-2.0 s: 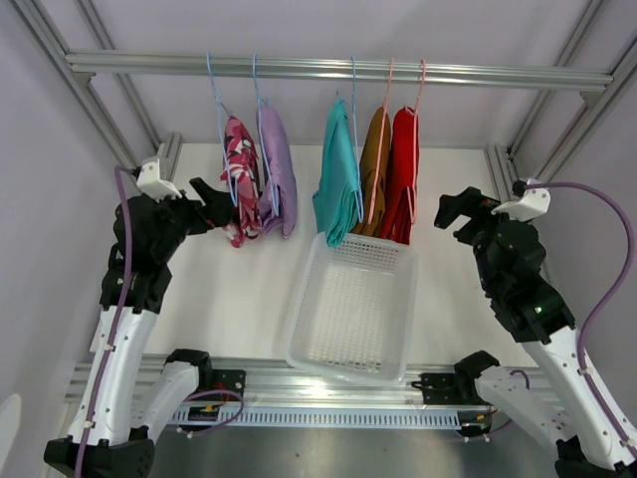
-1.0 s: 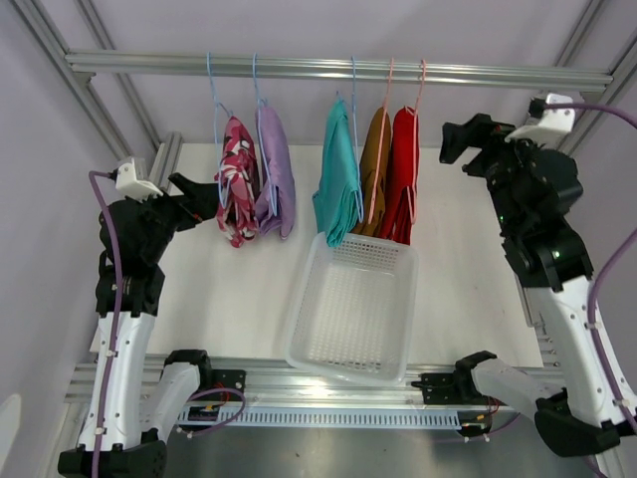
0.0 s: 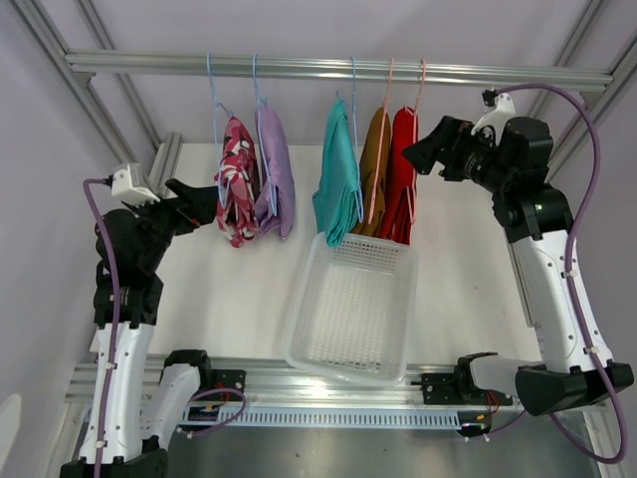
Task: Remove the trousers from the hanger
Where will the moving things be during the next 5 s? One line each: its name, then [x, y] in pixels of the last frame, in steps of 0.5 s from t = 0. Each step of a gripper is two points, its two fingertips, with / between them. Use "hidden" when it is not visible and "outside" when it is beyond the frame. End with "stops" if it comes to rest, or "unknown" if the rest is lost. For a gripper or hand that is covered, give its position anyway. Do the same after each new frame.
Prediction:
red trousers: [401, 177] [401, 177] [401, 177] [402, 172] [402, 170] [402, 170] [402, 171] [404, 165] [411, 166] [417, 169] [422, 174]
pink wire hanger: [415, 149] [415, 149] [414, 149] [413, 148] [413, 147] [413, 146] [415, 143] [420, 138] [429, 144] [433, 150] [436, 155]
robot's left gripper: [187, 197]/[217, 187] [188, 197]/[218, 187] [191, 196]/[221, 187] [194, 197]/[223, 188] [197, 197]/[226, 189] [199, 195]/[227, 188] [200, 196]/[229, 188] [201, 196]/[230, 189] [217, 201]/[250, 202] [204, 214]/[239, 220] [237, 204]/[270, 218]
robot's right gripper: [405, 150]/[435, 154] [405, 152]/[423, 160] [403, 139]/[411, 144] [398, 142]/[400, 144] [398, 142]/[398, 142] [398, 140]/[398, 141] [399, 136]/[399, 137] [403, 130]/[403, 131] [412, 135]/[412, 135] [413, 143]/[413, 144] [419, 146]/[419, 146]

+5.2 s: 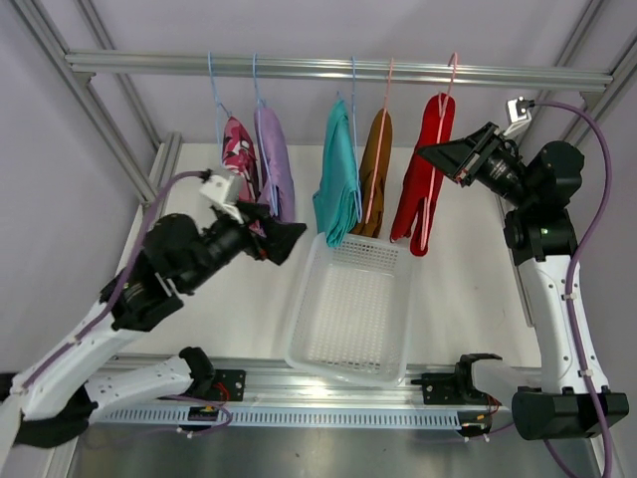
red trousers: [424, 175] [426, 186] [428, 198] [431, 205] [434, 206] [431, 208] stops
pink wire hanger: [437, 156] [443, 163] [448, 170] [450, 175] [449, 178] [448, 181] [447, 183] [447, 186] [447, 193] [445, 204] [445, 206]
white plastic basket: [352, 309] [349, 313] [346, 318] stops
robot's left gripper: [271, 207]/[305, 224] [325, 222]/[362, 249] [370, 222]/[408, 251] [381, 205]/[421, 232] [396, 204]/[436, 232] [401, 205]/[440, 234] [402, 204]/[435, 227] [400, 201]/[430, 221] [406, 197]/[431, 212] [406, 194]/[435, 210] [415, 197]/[430, 206]
robot's right gripper: [420, 148]/[420, 149] [428, 157]/[429, 158] [434, 157]/[435, 158] [434, 163]/[434, 163] [433, 166]/[433, 167] [430, 169]/[430, 170] [430, 171]/[430, 172] [430, 173]/[430, 173] [431, 179]/[432, 180] [426, 196]/[426, 197] [426, 200]/[426, 200]

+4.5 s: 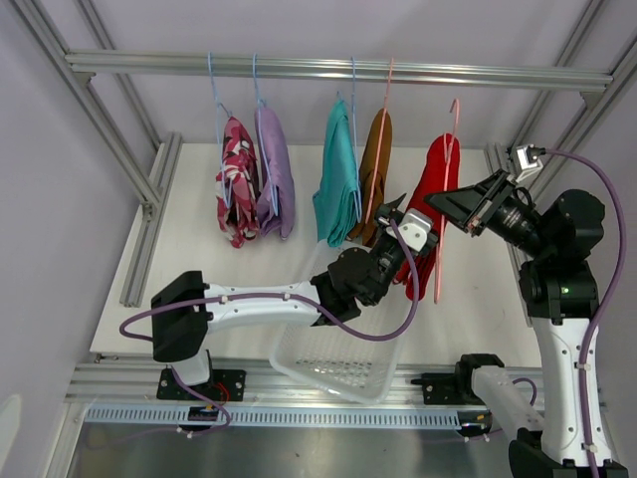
red trousers: [429, 214] [430, 210] [429, 208] [407, 206] [383, 202] [354, 212] [299, 232] [285, 255] [285, 278] [303, 296] [331, 313]
pink wire hanger: [445, 204] [445, 206] [445, 210] [438, 205] [433, 202] [428, 213] [424, 224] [422, 233] [421, 241] [419, 249] [417, 250]
robot's left gripper: [406, 194]/[435, 210] [415, 197]/[430, 206] [426, 203]/[426, 203] [398, 181]/[398, 181] [368, 176]/[368, 176] [325, 179]/[325, 179] [255, 206]/[255, 206] [270, 250]/[270, 250] [262, 255]/[262, 255] [286, 264]/[286, 264] [326, 279]/[326, 279]
robot's right gripper: [426, 196]/[426, 197] [426, 200]/[426, 200] [426, 209]/[426, 209] [423, 218]/[423, 218] [413, 225]/[413, 225] [417, 224]/[417, 224] [417, 238]/[417, 238] [414, 249]/[415, 249] [413, 254]/[413, 254] [411, 261]/[412, 262] [410, 263]/[410, 263]

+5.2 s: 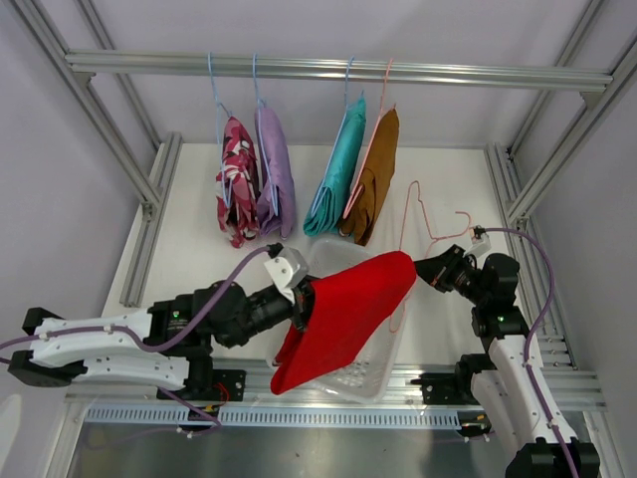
red trousers: [340, 319] [351, 329] [355, 333] [357, 328] [361, 319] [364, 313] [364, 308] [364, 307] [361, 304] stops
pink wire hanger: [417, 250] [422, 251] [426, 250] [442, 241] [455, 234] [464, 230] [471, 231] [479, 231] [490, 220] [498, 214] [494, 225]
robot's left gripper: [340, 284]/[340, 284] [356, 302]/[356, 302] [363, 309]/[363, 309] [368, 299]/[368, 299] [363, 278]/[363, 278] [360, 264]/[360, 264] [346, 238]/[375, 260] [326, 233]/[358, 254] [305, 225]/[340, 244] [304, 218]/[340, 238] [347, 248]/[347, 248]
robot's right gripper: [410, 264]/[411, 264] [414, 265]/[414, 265] [416, 265]/[416, 265] [428, 256]/[428, 256] [432, 255]/[433, 255] [435, 255]/[435, 255] [436, 254]/[436, 254] [443, 251]/[443, 251] [458, 230]/[458, 230] [466, 227]/[466, 227] [460, 243]/[461, 243]

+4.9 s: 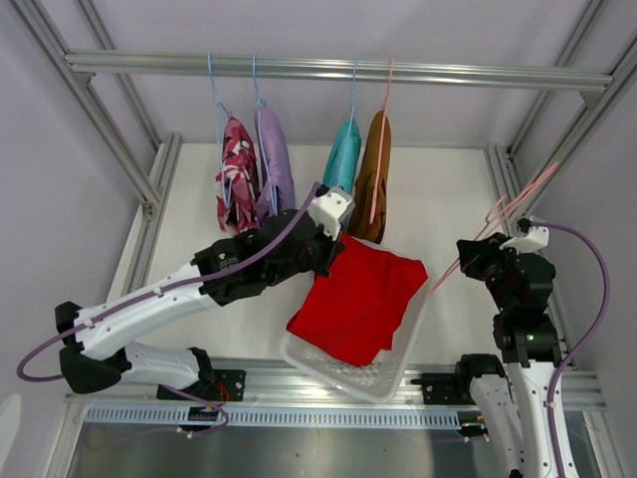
red trousers: [358, 301] [358, 301] [358, 302] [358, 306] [358, 308] [357, 310] [356, 311] [361, 314] [363, 316] stops
robot's left gripper: [344, 246]/[344, 246] [348, 257]/[348, 257] [355, 272]/[355, 272] [350, 285]/[350, 285] [352, 291]/[352, 291] [344, 284]/[344, 284] [340, 285]/[340, 285] [326, 334]/[326, 334] [331, 335]/[331, 335] [340, 313]/[340, 313] [354, 324]/[354, 324]

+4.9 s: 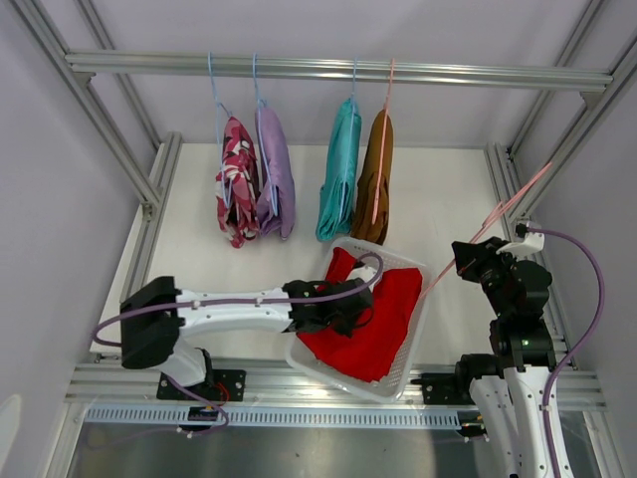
pink wire hanger: [488, 228] [486, 229] [486, 229] [486, 229] [487, 228] [483, 219] [455, 222] [438, 243] [438, 255] stops
white plastic basket: [360, 320] [374, 320] stops
robot's left gripper: [351, 321]/[351, 321] [363, 322]/[363, 322] [366, 293]/[366, 293] [392, 301]/[392, 301] [388, 309]/[388, 309] [376, 264]/[376, 264] [336, 227]/[336, 227] [347, 244]/[357, 262] [359, 246]/[365, 266] [410, 238]/[410, 250] [420, 242]/[416, 247]
robot's right gripper: [456, 242]/[456, 243] [454, 243]/[455, 243] [454, 244]/[454, 244] [455, 244]/[455, 244] [455, 244]/[455, 244] [451, 236]/[451, 236] [432, 243]/[432, 243] [419, 281]/[419, 281] [418, 290]/[418, 290] stops

